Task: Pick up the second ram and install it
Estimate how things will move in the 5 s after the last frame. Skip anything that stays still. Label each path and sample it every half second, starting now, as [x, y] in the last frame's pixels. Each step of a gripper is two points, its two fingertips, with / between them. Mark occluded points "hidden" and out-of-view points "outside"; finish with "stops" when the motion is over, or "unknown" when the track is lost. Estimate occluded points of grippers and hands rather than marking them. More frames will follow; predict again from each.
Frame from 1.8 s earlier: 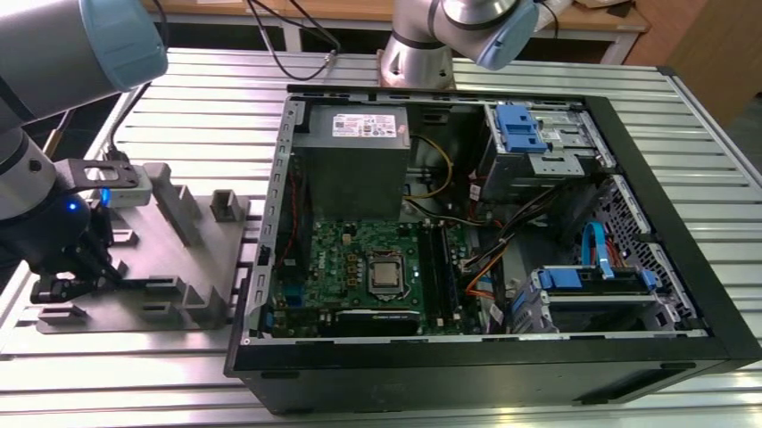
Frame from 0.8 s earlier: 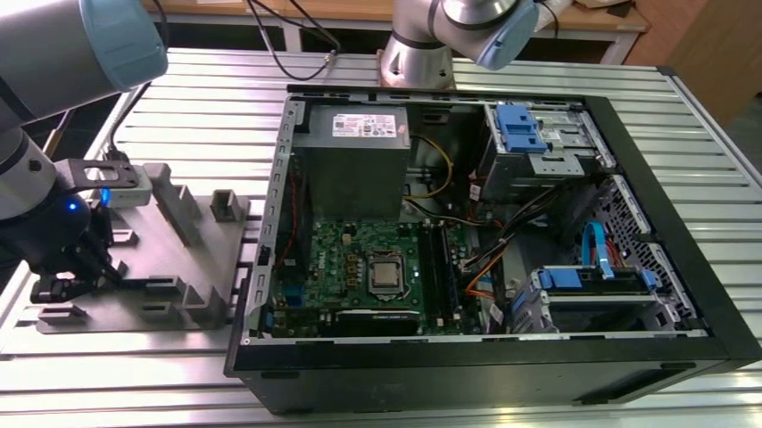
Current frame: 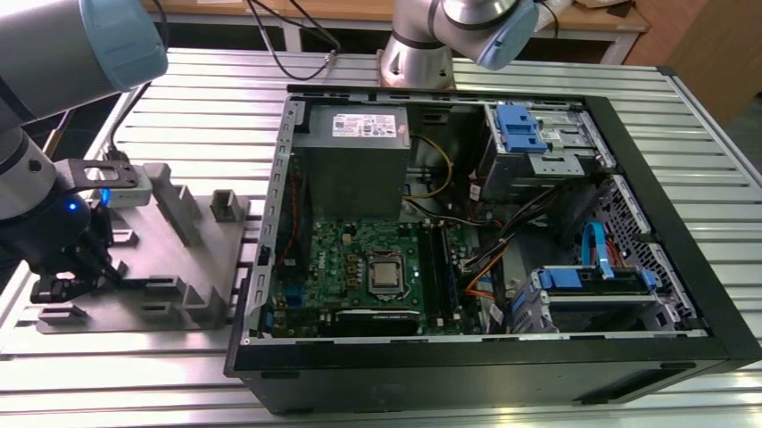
RAM stick: [117, 287] [116, 285] [115, 284] [114, 283] [113, 282] [110, 279] [107, 275] [102, 270] [96, 264] [90, 258] [85, 252]
gripper: [117, 296]/[117, 296] [115, 294]/[115, 294] [114, 294]/[114, 294] [114, 294]/[114, 294] [114, 293]/[114, 293] [112, 291]/[112, 291] [107, 288]/[107, 288] [101, 282]/[101, 282] [94, 276]/[94, 276] [88, 271]/[88, 271] [82, 266]/[82, 266]

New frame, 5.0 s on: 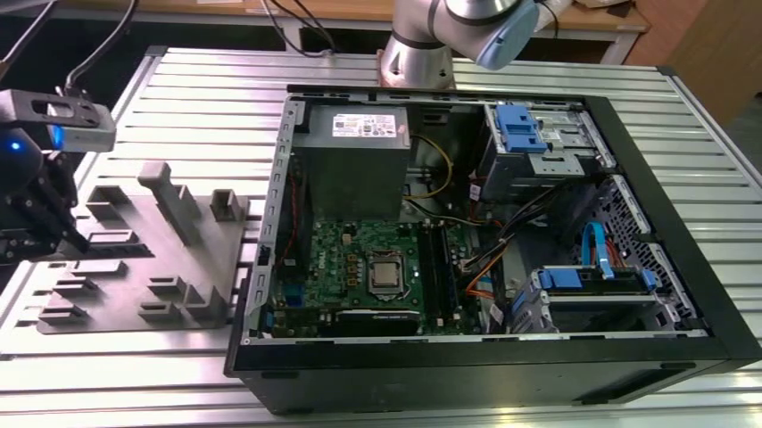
RAM stick: [85, 252] [77, 245] [68, 236] [57, 226] [46, 213] [33, 200] [21, 186] [7, 171] [2, 153] [0, 137] [0, 121]
gripper: [82, 266]/[82, 266] [76, 260]/[76, 260] [66, 251]/[66, 251] [54, 241]/[54, 241] [42, 229]/[42, 229] [27, 216]/[27, 216] [12, 203]/[12, 203] outside outside outside outside

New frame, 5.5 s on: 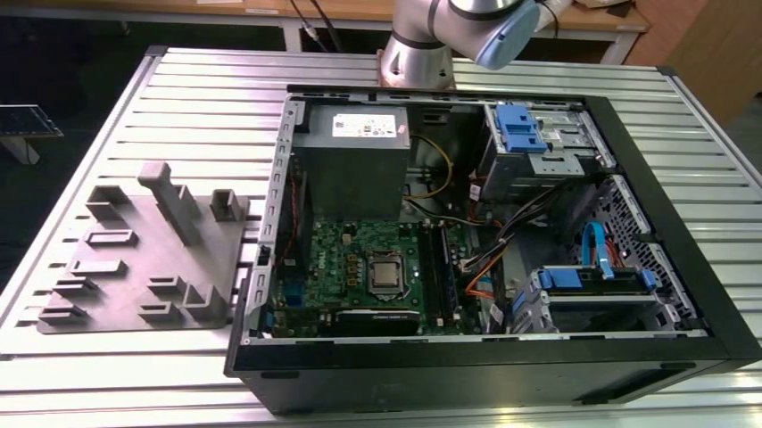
RAM stick: [0, 121] [0, 121] [2, 122] [5, 122] [29, 123] [54, 124] [82, 124] [112, 125] [144, 126] [176, 126] [207, 126]
gripper: outside outside outside outside [18, 141]/[18, 141] [47, 141]/[47, 141] [77, 141]/[77, 141] [107, 141]/[107, 141] [137, 141]/[137, 141] [168, 140]/[168, 140] [199, 140]/[199, 140]

